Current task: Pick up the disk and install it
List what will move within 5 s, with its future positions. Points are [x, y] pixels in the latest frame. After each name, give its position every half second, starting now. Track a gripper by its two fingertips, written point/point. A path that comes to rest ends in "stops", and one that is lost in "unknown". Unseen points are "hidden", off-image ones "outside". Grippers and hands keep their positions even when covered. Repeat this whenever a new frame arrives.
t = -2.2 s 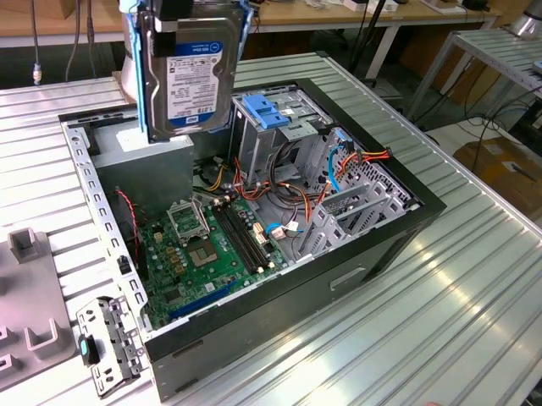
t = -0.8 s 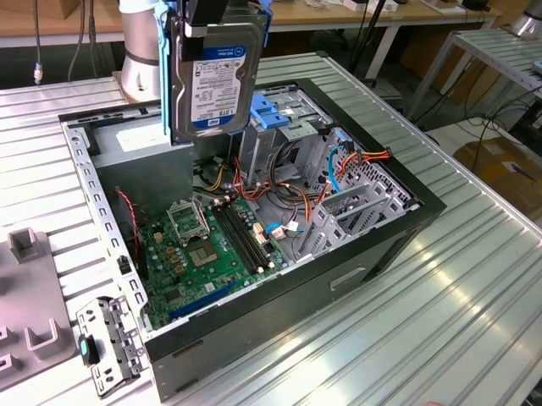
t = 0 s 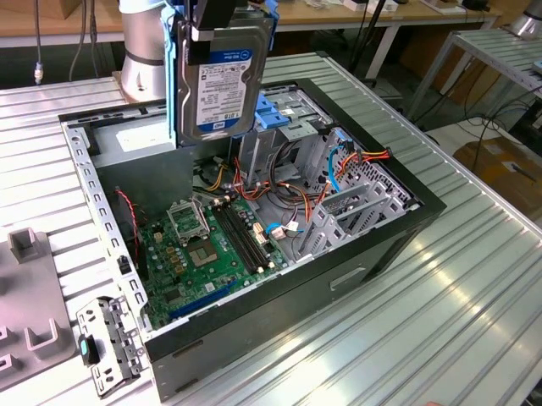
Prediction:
hard disk in blue caddy: [219, 74] [225, 75] [230, 75] [231, 74] [232, 75] [235, 79] [239, 82] [242, 85] [246, 89] [250, 89] [255, 90]
gripper: [188, 50]/[199, 64] [195, 49]/[207, 63] [200, 49]/[212, 63] [201, 50]/[212, 63] [201, 50]/[212, 63] [202, 51]/[213, 65] [206, 56]/[218, 70] [212, 63]/[224, 77] [215, 65]/[227, 80] [224, 64]/[237, 78] [226, 64]/[238, 78]

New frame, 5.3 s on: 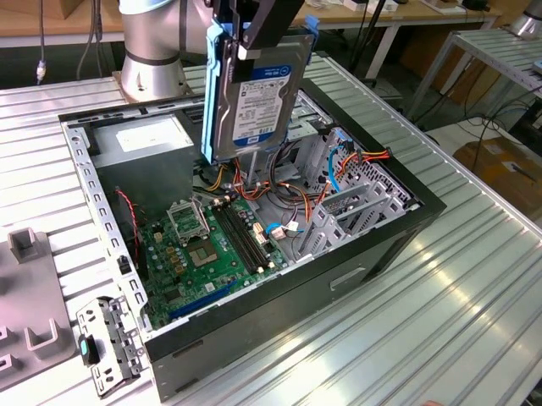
hard disk in blue caddy: [257, 90] [268, 101] [281, 101] [291, 103] [299, 106] [306, 111] [313, 116] [320, 121] [329, 127] [340, 133] [353, 137]
gripper: [228, 67]/[241, 81] [238, 78]/[252, 94] [254, 78]/[268, 93] [266, 76]/[280, 91] [274, 83]/[289, 98] [282, 90]/[297, 105] [290, 91]/[305, 107] [298, 99]/[313, 115] [310, 107]/[326, 123] [326, 111]/[342, 126] [342, 117]/[358, 133]

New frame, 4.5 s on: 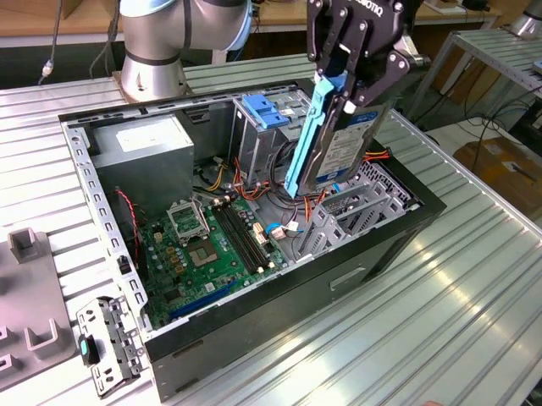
hard disk in blue caddy: [340, 133] [353, 137] [366, 140] [374, 143] [376, 147] [376, 151] [375, 153] [374, 156] [373, 158] [373, 158] [354, 198]
gripper: [326, 111]/[342, 126] [342, 117]/[358, 133] [356, 119]/[372, 134] [364, 121]/[380, 135] [366, 127]/[382, 141] [366, 131]/[382, 145] [366, 133]/[382, 147] [365, 135]/[380, 150] stops

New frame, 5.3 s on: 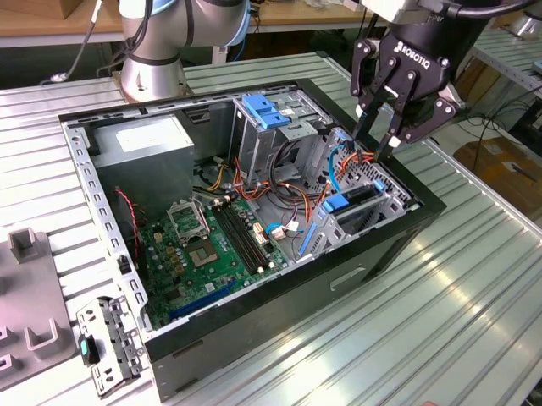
gripper: [361, 137]/[381, 155] [357, 144]/[377, 162] [360, 155]/[367, 163] [360, 165]/[360, 165] [357, 171]/[357, 172] [354, 177]/[354, 177] stops

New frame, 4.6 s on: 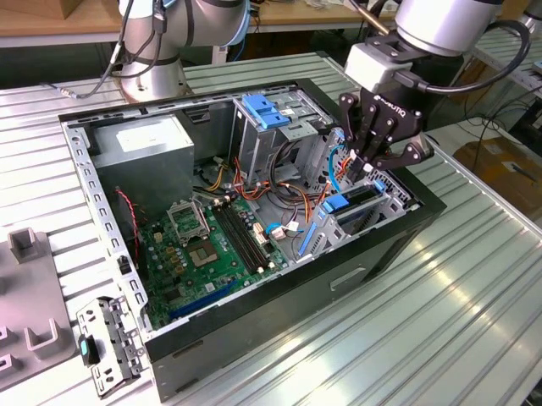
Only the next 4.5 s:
gripper: [357, 176]/[357, 176] [357, 176]/[357, 176] [358, 175]/[358, 176] [359, 174]/[359, 174] [360, 171]/[360, 172] [363, 168]/[363, 168] [366, 164]/[367, 164] [370, 161]/[371, 161] [374, 158]/[375, 158] [380, 155]/[380, 155]

